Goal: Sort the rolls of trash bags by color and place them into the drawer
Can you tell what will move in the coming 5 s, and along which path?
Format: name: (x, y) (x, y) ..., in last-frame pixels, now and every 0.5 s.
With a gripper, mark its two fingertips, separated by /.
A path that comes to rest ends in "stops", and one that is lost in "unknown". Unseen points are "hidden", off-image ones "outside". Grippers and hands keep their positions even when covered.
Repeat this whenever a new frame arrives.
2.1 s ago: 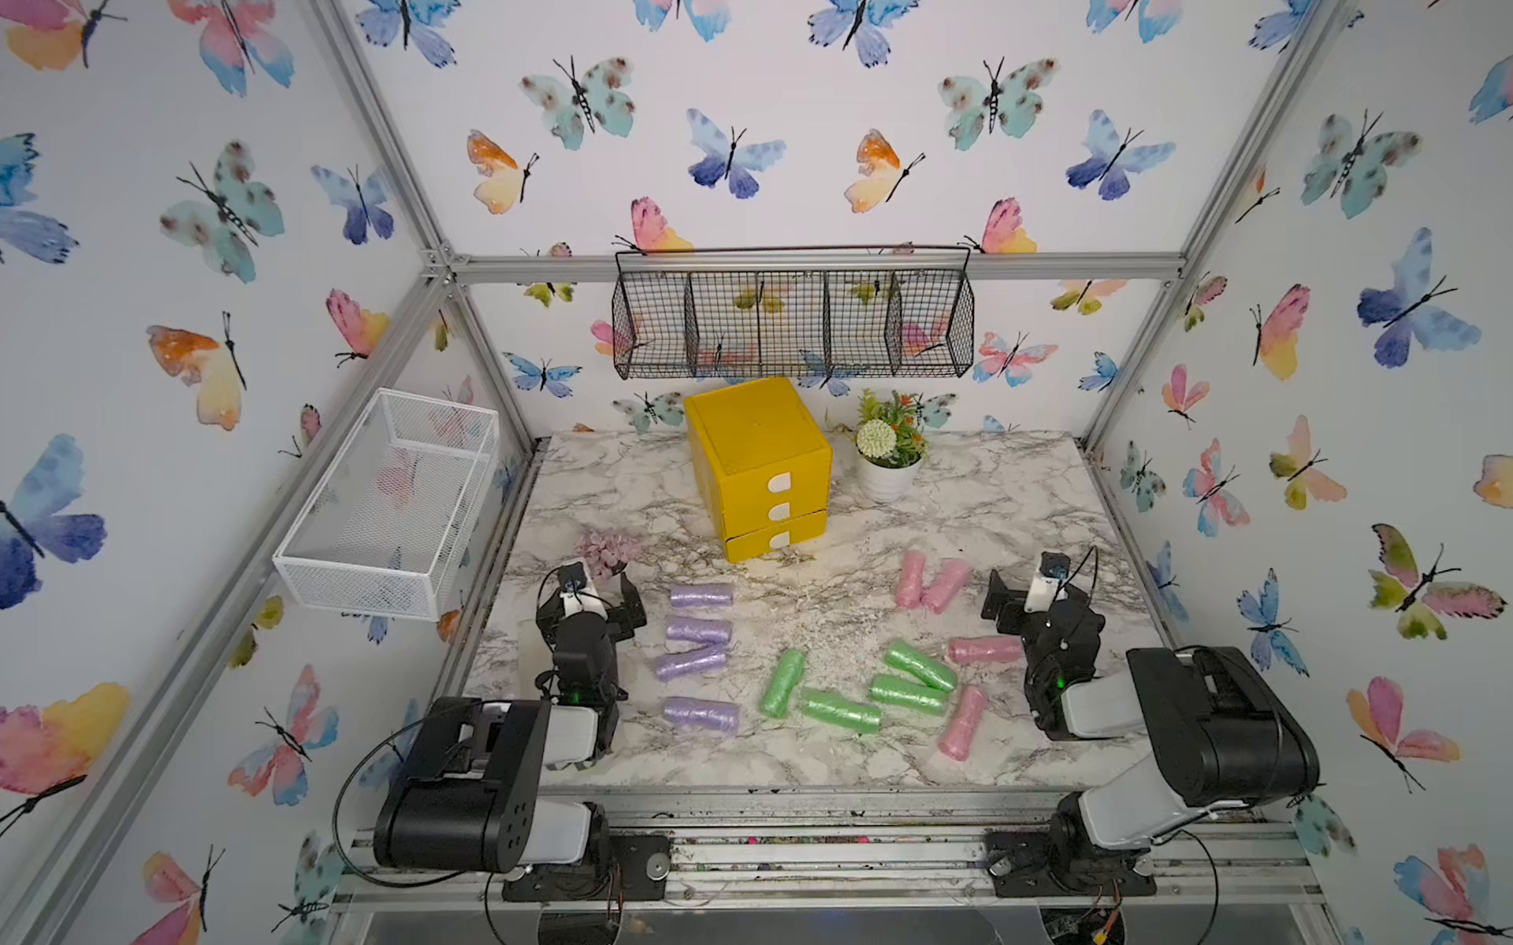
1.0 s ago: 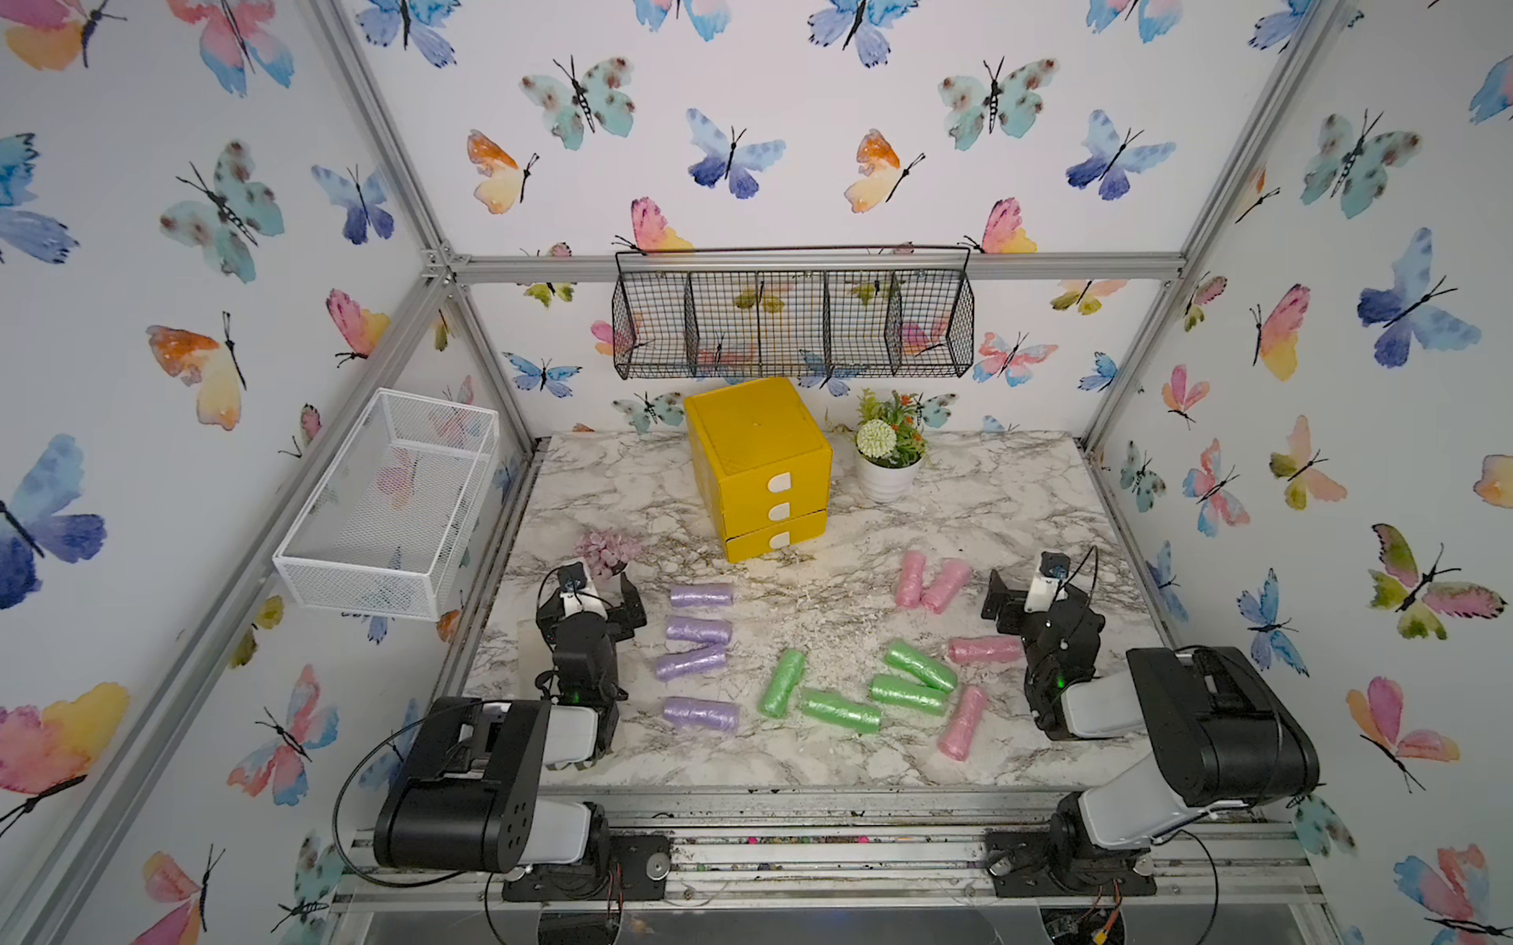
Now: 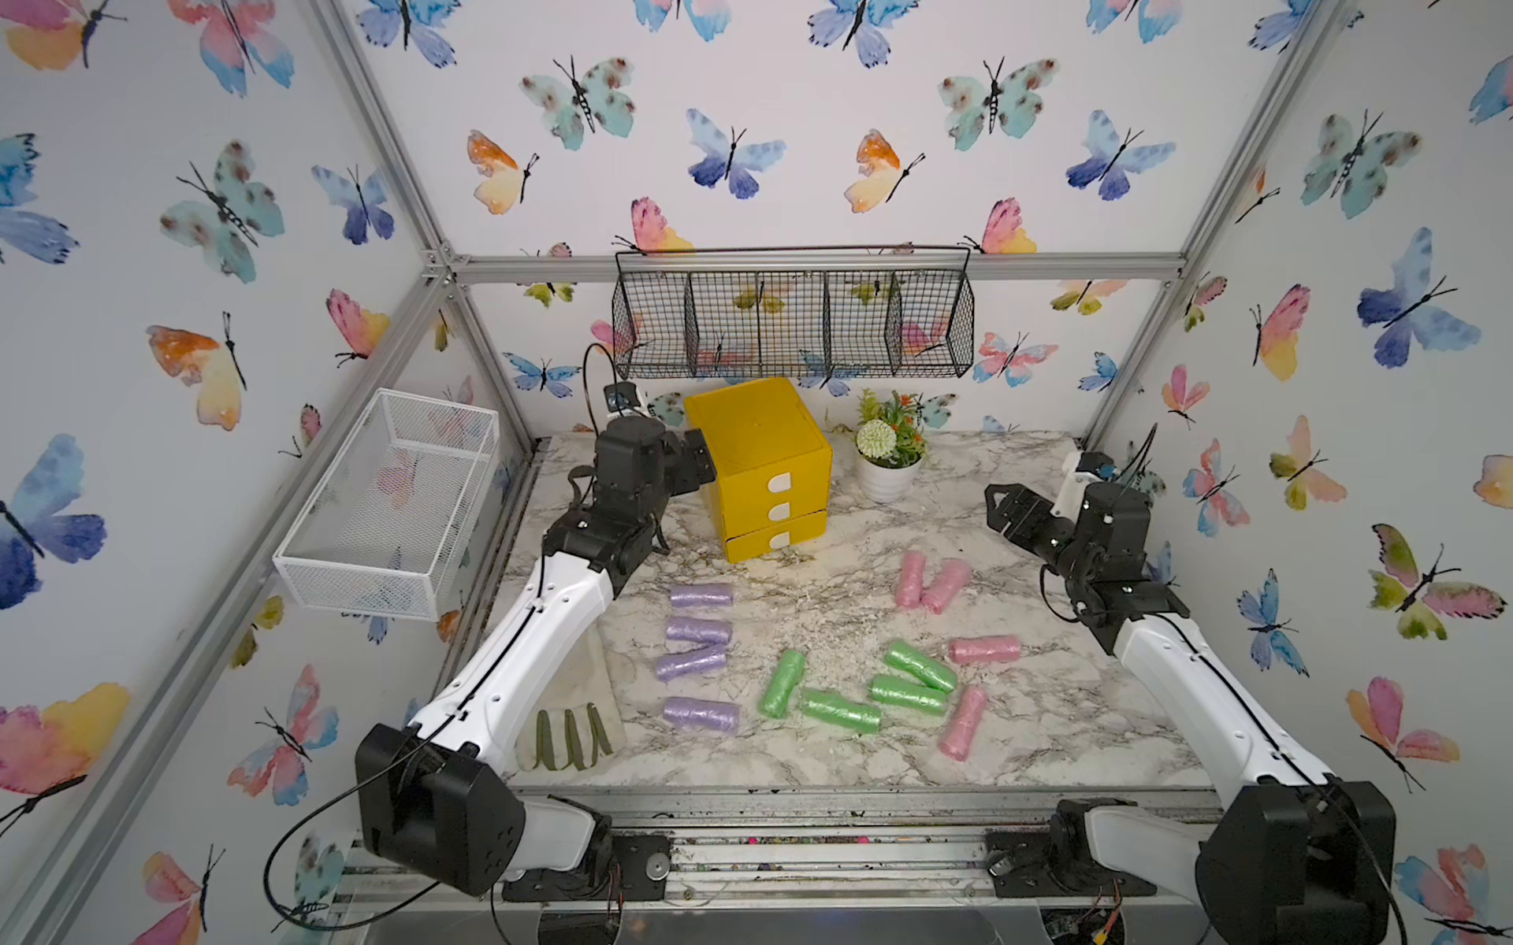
yellow drawer: (764, 458) (764, 458) (764, 458) (764, 458) (764, 458) (764, 458) (764, 458) (770, 467) (780, 486) (786, 498) (788, 502)
robot's left gripper: (636, 449)/(698, 433) (676, 454)/(719, 434) (685, 455)/(714, 439) (701, 452)/(719, 441) stops
robot's right gripper: (984, 490)/(1021, 511) (921, 497)/(953, 520) (837, 504)/(867, 526) (797, 474)/(817, 504) (774, 467)/(786, 493) (776, 468)/(786, 491) (775, 470)/(784, 491) (780, 489)/(786, 501) (797, 523)/(803, 535) (802, 537)/(809, 549) (806, 544)/(813, 556)

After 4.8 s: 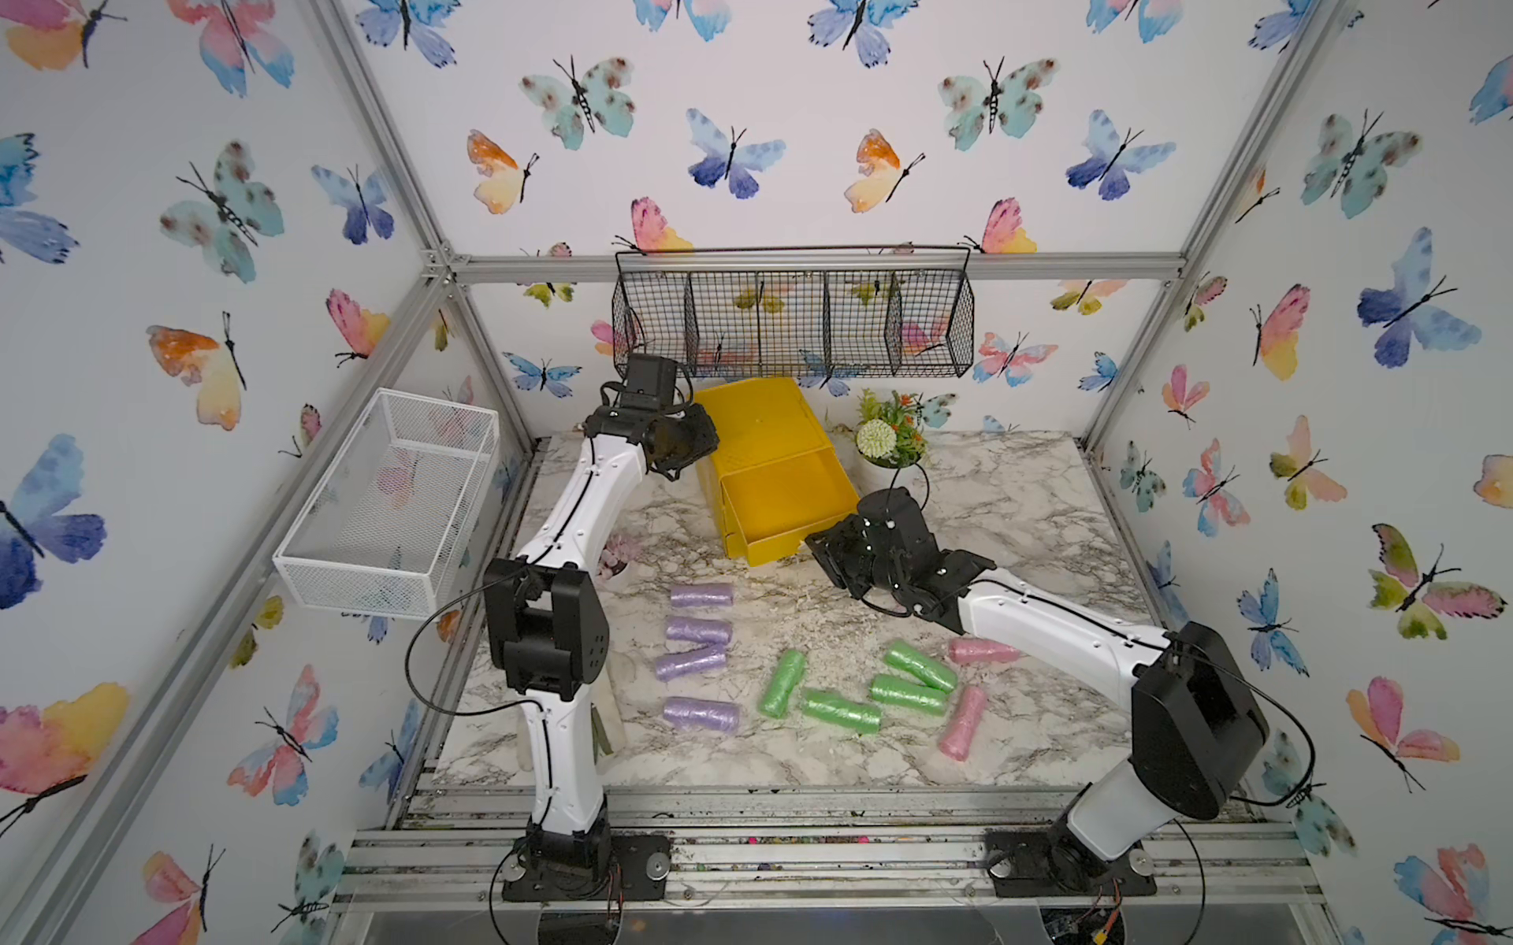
robot's left gripper: (703, 445)/(716, 438) (704, 445)/(717, 437) (703, 446)/(719, 437) (702, 447)/(720, 436) (683, 424)/(709, 413) (656, 536)/(684, 531) (653, 589)/(680, 585) (651, 604)/(679, 601) stops
robot's right gripper: (805, 542)/(812, 554) (806, 543)/(814, 556) (811, 543)/(825, 562) (826, 524)/(846, 545) (903, 520)/(931, 540) (919, 564)/(951, 582) (915, 580)/(943, 596) (899, 557)/(926, 570) (898, 574)/(926, 586) (902, 576)/(921, 584) (917, 566)/(927, 572)

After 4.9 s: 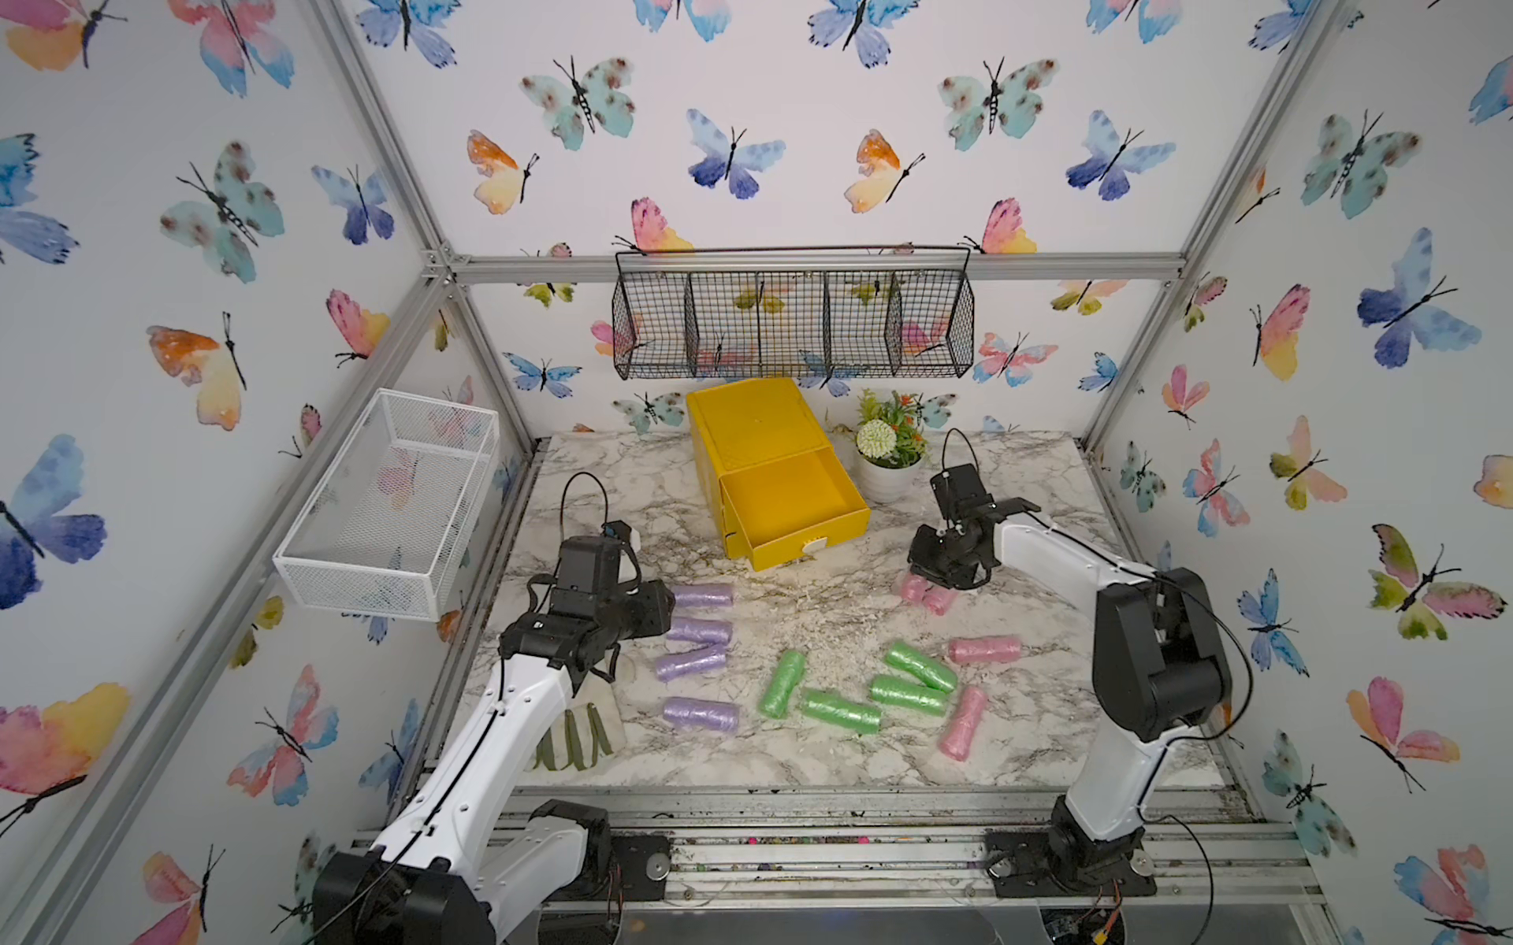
pink trash bag roll: (920, 574) (926, 531) (830, 489) (810, 476) (799, 480) stops
robot's right gripper: (911, 569)/(923, 575) (930, 537)/(938, 545) (828, 484)/(835, 494) (800, 462)/(805, 473) (797, 469)/(803, 481) (795, 479)/(802, 490) (805, 472)/(811, 484) (793, 458)/(802, 473) (794, 457)/(805, 475) (818, 447)/(831, 469) (860, 524)/(882, 541)

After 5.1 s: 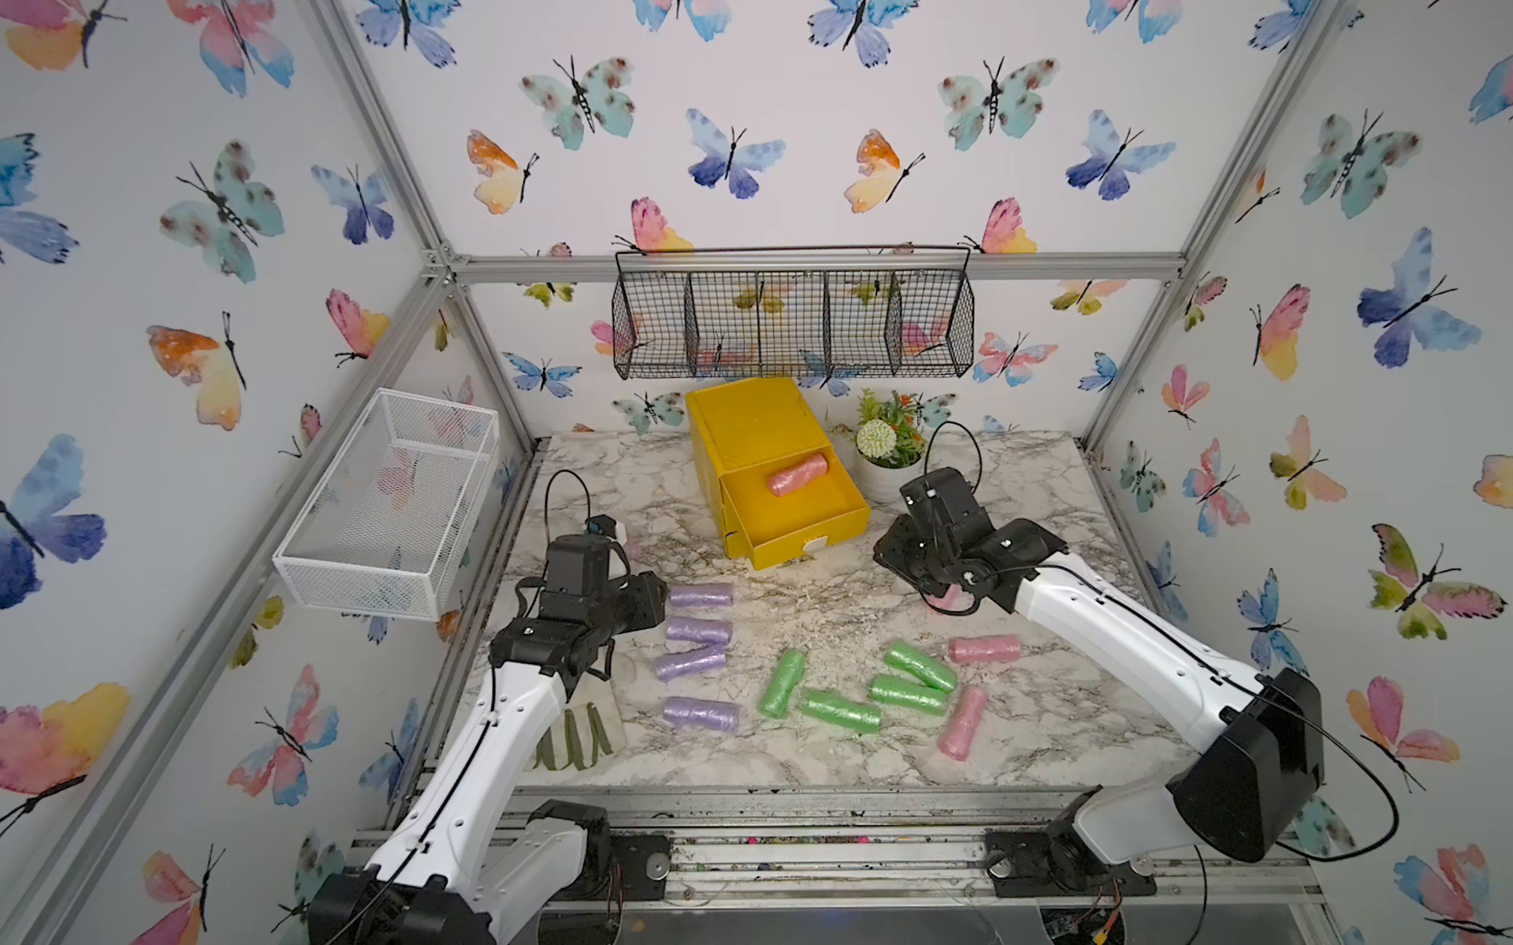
pink trash bag roll: (962, 721) (962, 721) (962, 721) (962, 722) (962, 723) (965, 725) (965, 696) (960, 586) (863, 454) (797, 461) (801, 471)
robot's right gripper: (878, 546)/(901, 562) (929, 648)/(955, 664) (951, 699)/(981, 717) (950, 714)/(983, 734) (952, 719)/(982, 738) (956, 722)/(978, 737) (963, 716)/(980, 728) (947, 574)/(961, 586) (848, 438)/(857, 449) (787, 447)/(797, 459) (792, 457)/(803, 470)

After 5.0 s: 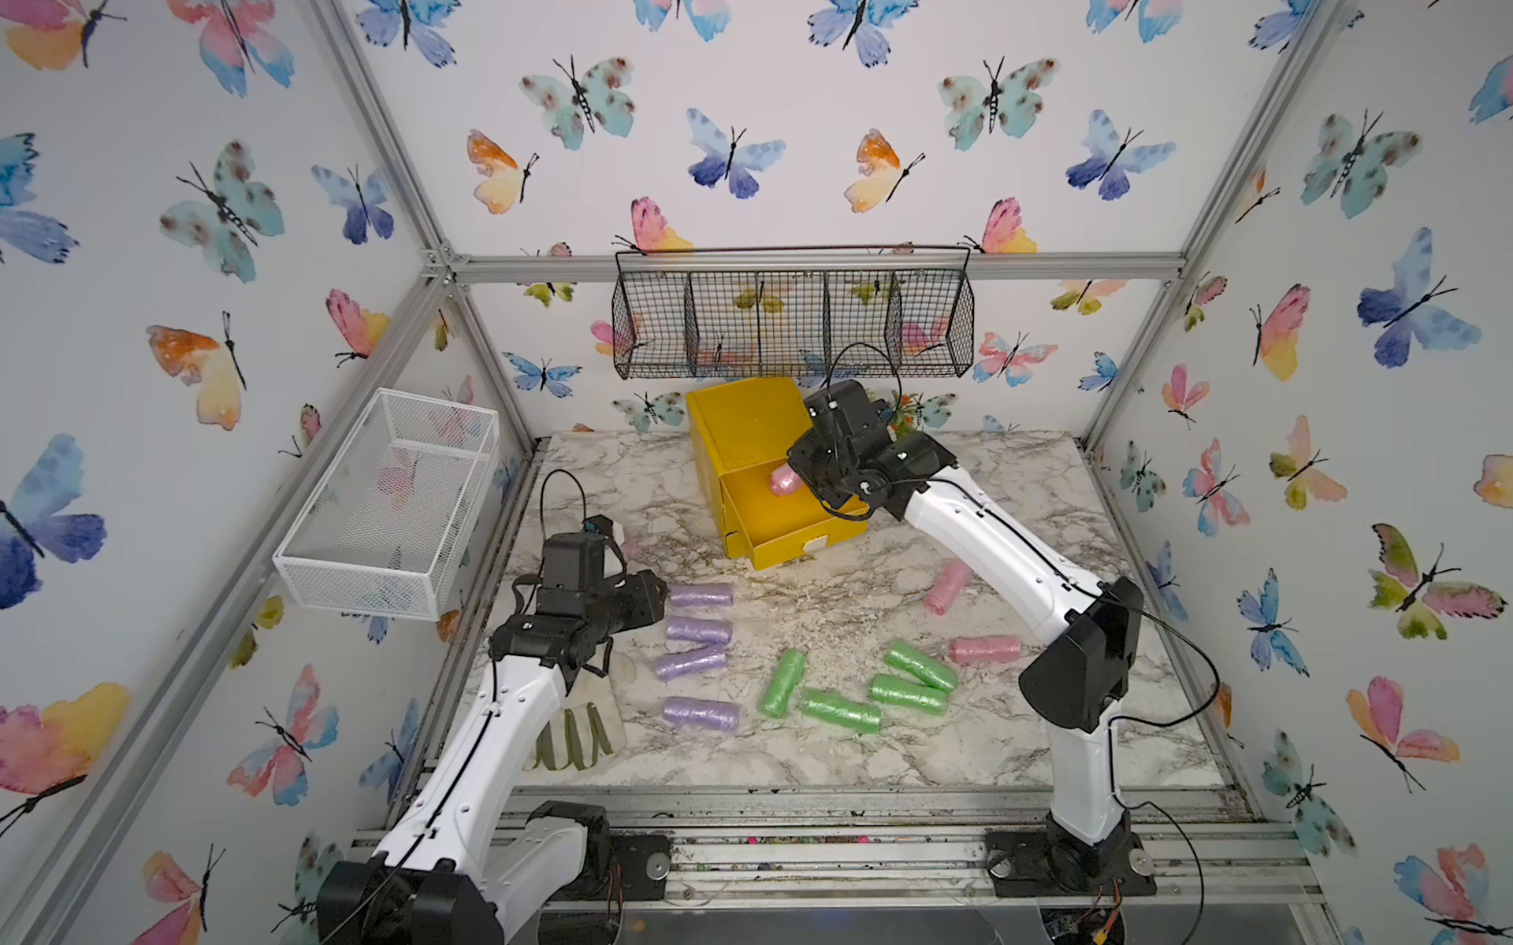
pink trash bag roll: (801, 470) (801, 486) (807, 490) stops
robot's left gripper: (636, 594)/(666, 587) (635, 594)/(666, 587) (636, 594)/(666, 587) (636, 594)/(666, 587) (634, 593)/(664, 586) (633, 593)/(663, 586) (633, 592)/(661, 586) (652, 590)/(681, 587) (653, 606)/(682, 602) stops
robot's right gripper: (792, 456)/(803, 469) (788, 477)/(800, 490) (797, 481)/(809, 495) (800, 476)/(814, 493) (800, 470)/(816, 488) (825, 426)/(841, 446) (931, 507)/(949, 527) (955, 580)/(977, 603) (983, 626)/(1010, 665) (979, 630)/(1004, 673) (975, 626)/(995, 667)

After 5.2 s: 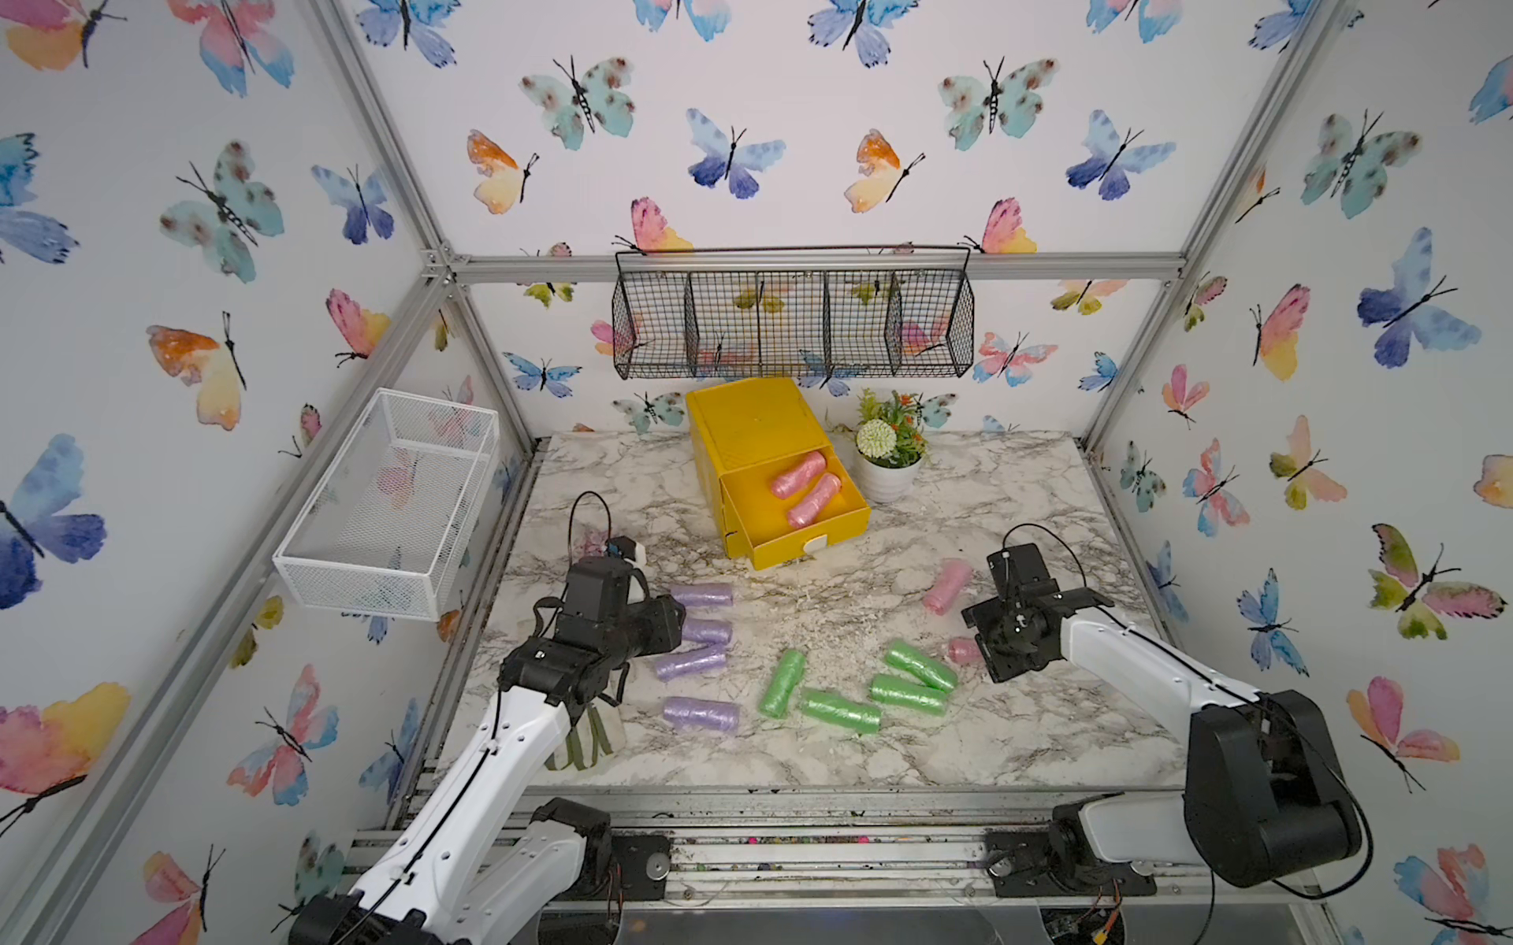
pink trash bag roll: (981, 650) (983, 654) (990, 622) (988, 517) (882, 479) (803, 458) (801, 482) stops
robot's right gripper: (972, 626)/(989, 665) (971, 647)/(979, 667) (988, 618)/(995, 636) (967, 510)/(973, 522) (838, 442)/(845, 453) (781, 457)/(790, 466) (779, 473)/(789, 481) (778, 491)/(789, 499) (789, 498)/(801, 506) (786, 492)/(800, 502) (784, 484)/(796, 493)

